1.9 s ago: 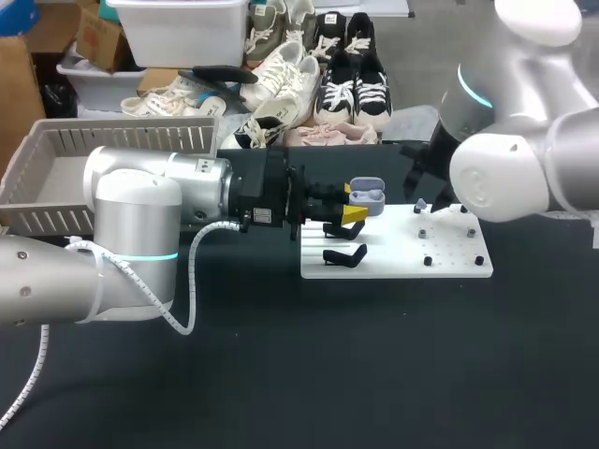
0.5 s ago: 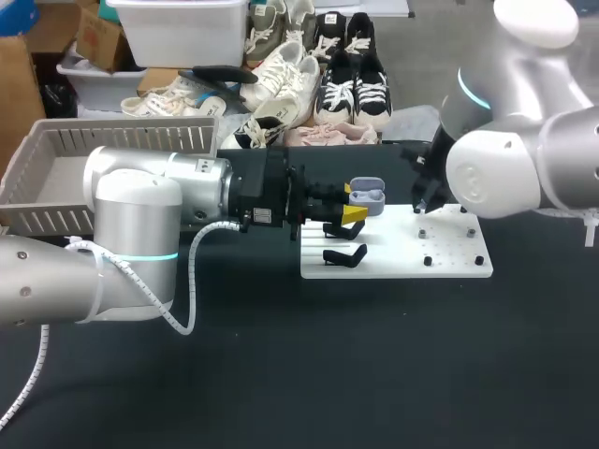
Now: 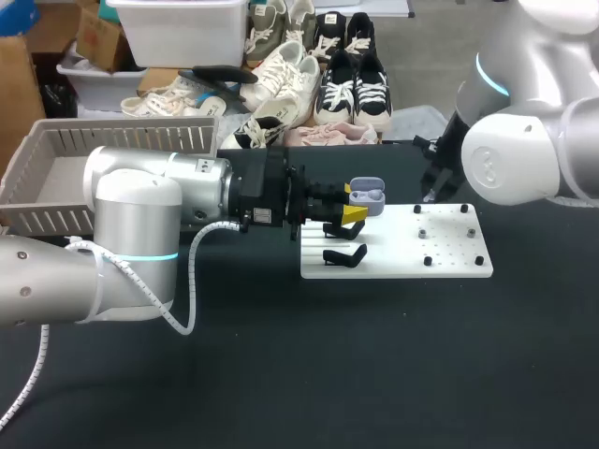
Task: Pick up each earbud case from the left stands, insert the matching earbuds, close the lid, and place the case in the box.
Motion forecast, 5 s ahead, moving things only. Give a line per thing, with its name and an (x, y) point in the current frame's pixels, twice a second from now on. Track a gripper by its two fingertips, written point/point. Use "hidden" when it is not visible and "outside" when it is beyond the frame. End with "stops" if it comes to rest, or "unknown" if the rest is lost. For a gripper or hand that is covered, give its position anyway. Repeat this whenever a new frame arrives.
lavender earbud: (430, 196) (455, 170) (426, 156) (402, 151) (402, 151) (373, 162) (359, 176) (357, 185) stops
robot's right gripper: (428, 196)/(435, 200) (453, 170)/(461, 173) (435, 145)/(445, 145) (400, 150)/(411, 150) (399, 151)/(410, 150) (369, 161)/(379, 159) (354, 176)/(364, 174) (353, 188)/(362, 185) stops

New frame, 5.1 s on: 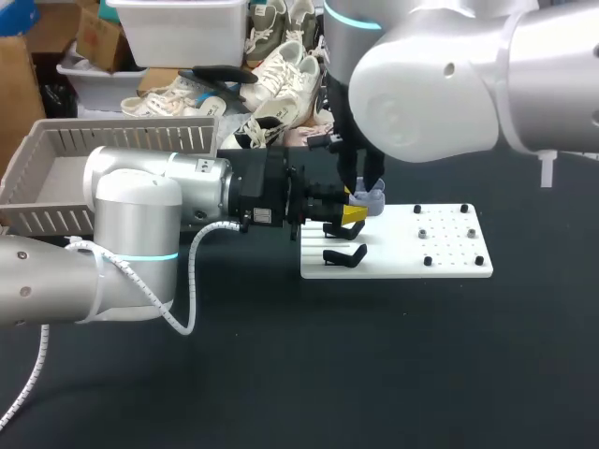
lavender earbud case: (367, 197) (367, 197) (367, 197) (367, 197) (367, 198) (367, 200) (349, 194) (303, 175) (257, 157) (213, 145) (170, 137)
robot's left gripper: (366, 199)/(365, 211) (366, 199)/(366, 211) (366, 198)/(366, 211) (366, 199)/(366, 211) (366, 199)/(366, 211) (366, 199)/(366, 211) (366, 199)/(366, 211) (353, 186)/(353, 197) (280, 159)/(283, 170) (195, 142)/(202, 152) (155, 135)/(165, 143)
robot's right gripper: (355, 189)/(365, 188) (357, 195)/(366, 193) (355, 193)/(368, 191) (360, 167)/(390, 163) (368, 161)/(427, 157) (371, 178)/(427, 173) (374, 173)/(433, 171) (394, 148)/(455, 137) (407, 156)/(463, 142) stops

